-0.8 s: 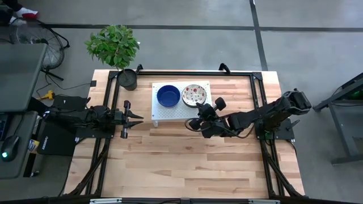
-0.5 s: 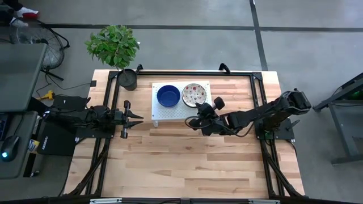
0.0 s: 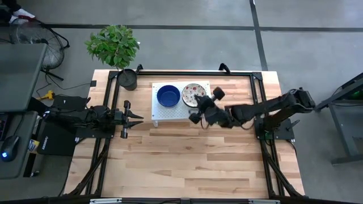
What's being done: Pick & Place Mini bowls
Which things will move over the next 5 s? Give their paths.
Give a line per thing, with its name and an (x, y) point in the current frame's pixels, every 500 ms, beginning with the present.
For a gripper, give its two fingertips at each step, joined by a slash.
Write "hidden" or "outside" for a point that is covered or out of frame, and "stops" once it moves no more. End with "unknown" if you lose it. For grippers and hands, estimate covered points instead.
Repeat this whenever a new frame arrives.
right gripper: (194, 96)/(196, 95) (188, 85)/(189, 83) (189, 87)/(192, 83) (191, 89)/(194, 82) (192, 91)/(197, 82) (206, 105)/(210, 95) (213, 116)/(213, 114) (220, 118)/(220, 117) (225, 120)/(225, 118) (227, 120)/(227, 119) (228, 121)/(228, 119)

